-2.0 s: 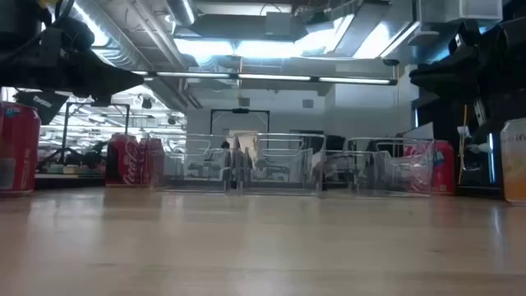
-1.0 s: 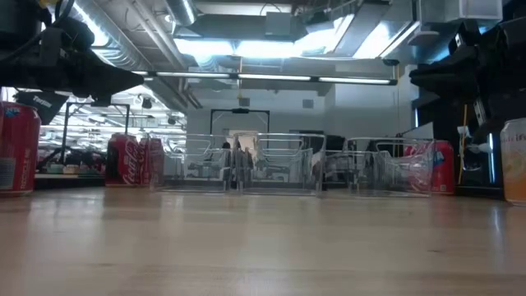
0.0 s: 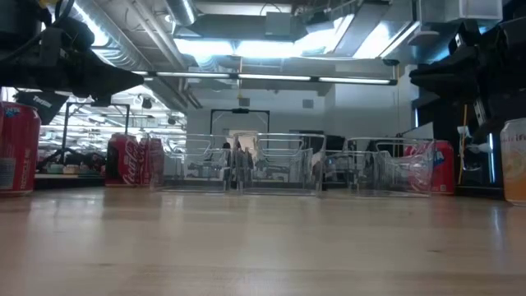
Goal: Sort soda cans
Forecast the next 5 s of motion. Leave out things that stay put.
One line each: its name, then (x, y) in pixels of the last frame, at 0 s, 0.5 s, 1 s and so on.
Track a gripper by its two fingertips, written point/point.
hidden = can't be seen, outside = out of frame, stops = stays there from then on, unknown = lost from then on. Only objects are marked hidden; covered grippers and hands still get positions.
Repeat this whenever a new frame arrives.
robot's left gripper: (142, 83)/(142, 83) (142, 83)/(142, 83) (142, 83)/(142, 83) (142, 76)/(142, 76) (144, 60)/(144, 60) (151, 56)/(151, 56) (168, 56)/(168, 56) (162, 54)/(162, 54) (164, 62)/(170, 62) (152, 70)/(166, 71) (136, 95)/(151, 99)
robot's right gripper: (414, 79)/(414, 74) (414, 79)/(414, 74) (414, 79)/(414, 74) (414, 79)/(414, 74) (411, 75)/(411, 71) (410, 69)/(410, 65) (415, 48)/(416, 44) (414, 52)/(415, 47) (414, 52)/(415, 47) (412, 58)/(413, 53) (411, 61)/(413, 56)

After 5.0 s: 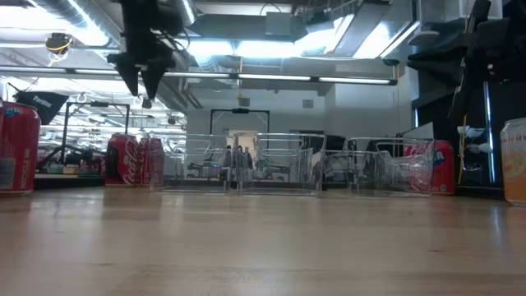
robot's left gripper: (136, 97)/(151, 100) (123, 117)/(137, 122) (124, 130)/(138, 135) (127, 128)/(140, 134) (126, 136)/(133, 144) (124, 139)/(129, 146) (126, 138)/(132, 145) (124, 127)/(134, 133) (120, 131)/(129, 136) (119, 137)/(128, 143) (120, 137)/(130, 142)

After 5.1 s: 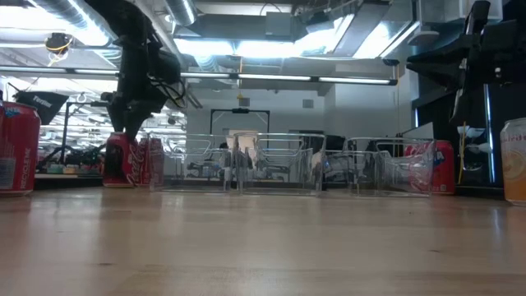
red Coca-Cola can with dark panel: (120, 160) (120, 160) (120, 160) (120, 160) (120, 160) (122, 160) (127, 157) (146, 140) (172, 113) (193, 110) (210, 119)
robot's left gripper: (121, 136)/(130, 141) (126, 125)/(137, 129) (125, 125)/(140, 130) (122, 130)/(140, 135) (122, 137)/(138, 146) (114, 152)/(128, 160) (115, 153)/(127, 160) (129, 127)/(140, 132) (164, 106)/(177, 108) (182, 115)/(196, 114) (200, 120)/(214, 119)

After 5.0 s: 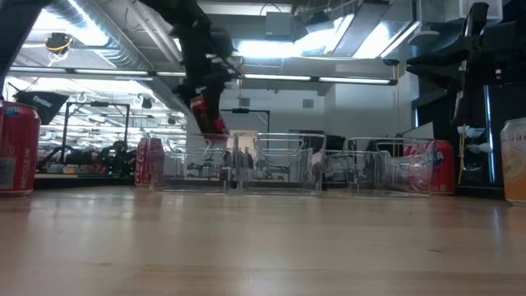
red Coca-Cola can with dark panel: (210, 119) (212, 144) (213, 152) (207, 160) (204, 160) (219, 160) (218, 159) (217, 162) stops
robot's left gripper: (200, 120)/(214, 119) (203, 144)/(216, 144) (205, 150)/(220, 151) (208, 150)/(223, 150) (207, 150)/(218, 150) (219, 147)/(231, 148) (220, 145)/(232, 148) (219, 145)/(233, 148) (215, 137)/(230, 139) (183, 104)/(200, 107) (153, 105)/(171, 113)
robot's right gripper: (410, 66)/(411, 61) (410, 66)/(411, 61) (410, 67)/(411, 62) (409, 71)/(410, 66) (409, 71)/(410, 66) (409, 71)/(410, 66) (409, 72)/(410, 67) (409, 73)/(410, 68) stops

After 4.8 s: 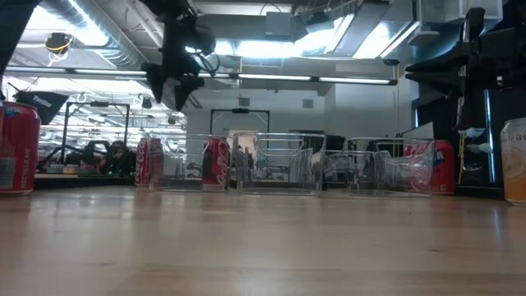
red Coca-Cola can: (150, 161) (150, 161) (150, 161) (150, 161) (150, 161) (151, 161) (150, 161) (150, 157) (161, 137) (177, 119) (186, 141)
robot's left gripper: (159, 102)/(177, 110) (146, 122)/(165, 129) (144, 134)/(163, 139) (142, 143)/(162, 148) (142, 144)/(159, 148) (143, 144)/(160, 148) (142, 146)/(159, 151) (143, 147)/(156, 151) (145, 111)/(159, 114) (171, 101)/(183, 101) (179, 130)/(190, 132)

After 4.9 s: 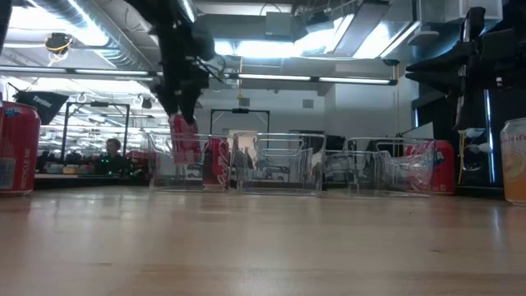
red Coca-Cola can: (185, 138) (192, 154) (196, 164) stops
robot's left gripper: (177, 124)/(189, 125) (187, 144)/(198, 147) (188, 144)/(202, 148) (189, 109)/(204, 109) (191, 85)/(204, 79) (216, 72)/(226, 64) (229, 67)/(237, 60) (222, 85)/(229, 79) stops
robot's right gripper: (409, 73)/(410, 68) (409, 73)/(410, 68) (409, 73)/(410, 68) (409, 73)/(410, 68) (411, 61)/(412, 56) (415, 40)/(417, 35) (402, 27)/(402, 22) (395, 21)/(394, 17) (390, 66)/(388, 63) (402, 103)/(400, 101) (414, 123)/(399, 118)

